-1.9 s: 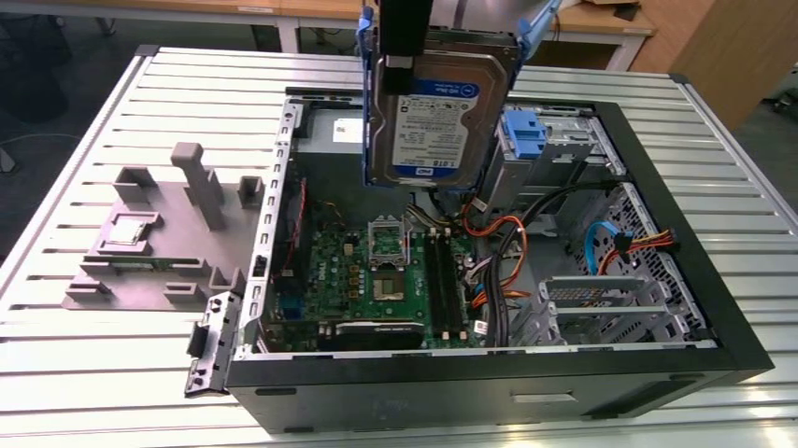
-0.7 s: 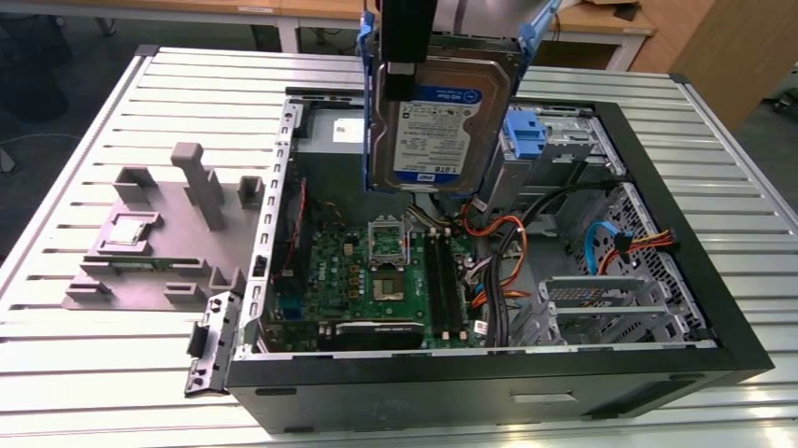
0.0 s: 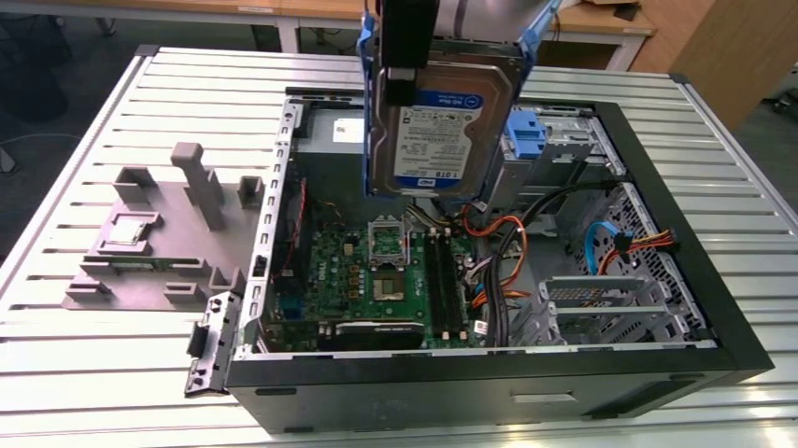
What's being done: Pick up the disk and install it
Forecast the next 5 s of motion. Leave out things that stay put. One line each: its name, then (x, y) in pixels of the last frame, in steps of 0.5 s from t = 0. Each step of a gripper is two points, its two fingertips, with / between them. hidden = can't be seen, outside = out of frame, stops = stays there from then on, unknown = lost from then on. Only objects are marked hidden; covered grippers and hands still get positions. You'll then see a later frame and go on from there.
hard disk in blue caddy: (440, 119) (441, 123) (441, 126) (442, 129) (443, 132) (445, 137) (445, 138) (446, 138) (448, 138) (456, 139) (465, 141)
gripper: (398, 81)/(397, 103) (398, 84)/(397, 106) (398, 87)/(398, 110) (398, 90)/(398, 113) (399, 94)/(398, 118) (399, 99)/(399, 123) (399, 99)/(399, 123) (399, 99)/(399, 123) (402, 100)/(401, 124) (410, 100)/(410, 124) (421, 101)/(422, 125)

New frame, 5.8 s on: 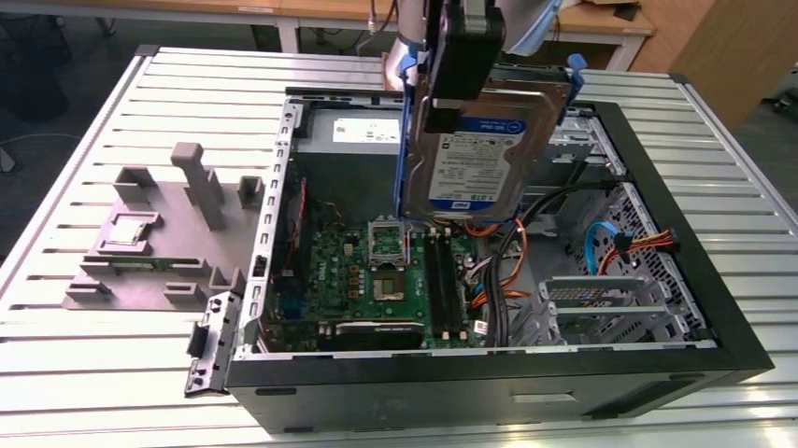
hard disk in blue caddy: (480, 143) (481, 145) (483, 148) (486, 152) (489, 156) (493, 160) (496, 164) (500, 168) (509, 170) (517, 172) (523, 173)
gripper: (435, 105)/(438, 129) (437, 106)/(439, 130) (438, 109)/(440, 133) (438, 113)/(441, 138) (439, 119)/(442, 144) (440, 125)/(443, 151) (442, 129)/(445, 156) (452, 130)/(456, 156) (465, 130)/(469, 157) (474, 131)/(478, 157) (475, 133)/(480, 160)

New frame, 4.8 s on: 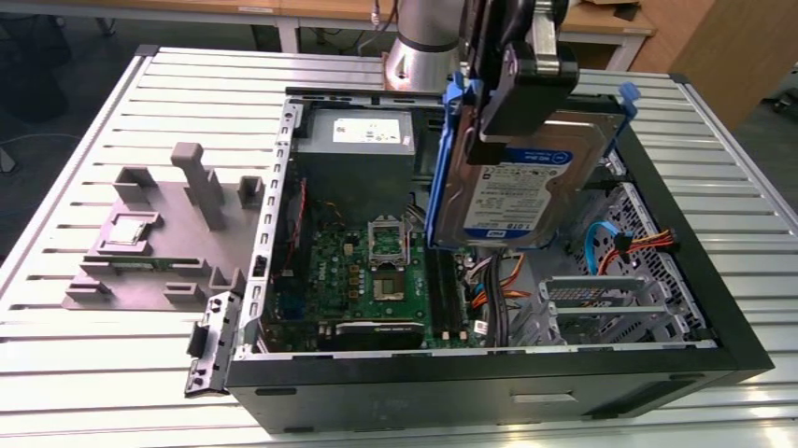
hard disk in blue caddy: (522, 173) (523, 174) (526, 175) (533, 177) (540, 179) (547, 181) (553, 183) (558, 186) (563, 190) (567, 193) (573, 196)
gripper: (475, 133)/(480, 159) (475, 134)/(480, 160) (475, 135)/(480, 162) (477, 139)/(482, 166) (485, 139)/(491, 166) (498, 140)/(504, 167) (507, 143)/(513, 170) (515, 149)/(522, 177) (518, 152)/(526, 180) (519, 153)/(526, 181) (525, 156)/(533, 184)

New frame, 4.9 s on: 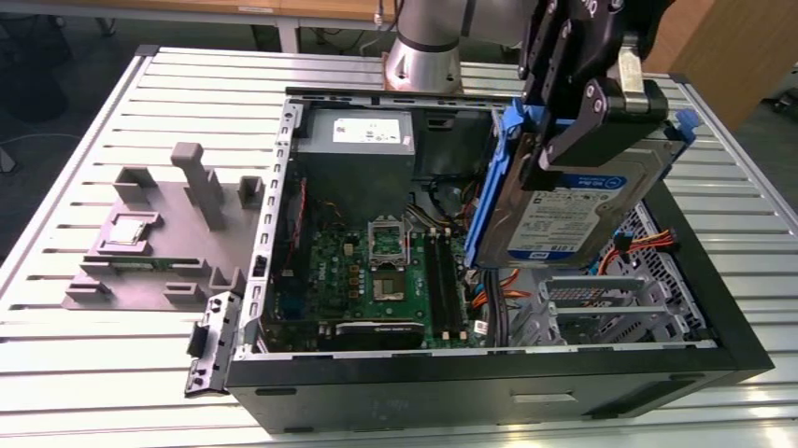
hard disk in blue caddy: (571, 195) (580, 199) (590, 205) (599, 212) (607, 216) (611, 219) (612, 219) (615, 219) (619, 220) (625, 220) (626, 220)
gripper: (523, 155)/(531, 183) (533, 160)/(542, 188) (541, 167)/(550, 196) (550, 172)/(560, 202) (559, 178)/(570, 208) (565, 181)/(576, 211) (565, 181)/(576, 211) (565, 181)/(576, 211) (570, 181)/(581, 211) (577, 182)/(588, 211) (578, 182)/(590, 211)

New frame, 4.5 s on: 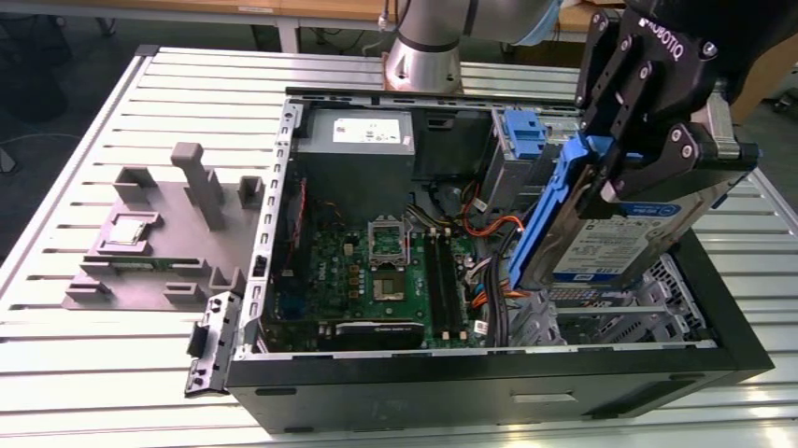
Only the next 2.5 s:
hard disk in blue caddy: (625, 220) (626, 220) (632, 221) (643, 222) (654, 224) (666, 227)
gripper: (577, 182)/(588, 211) (578, 182)/(590, 211) (583, 182)/(594, 212) (596, 184)/(609, 213) (607, 186)/(620, 215) (618, 188)/(632, 217)

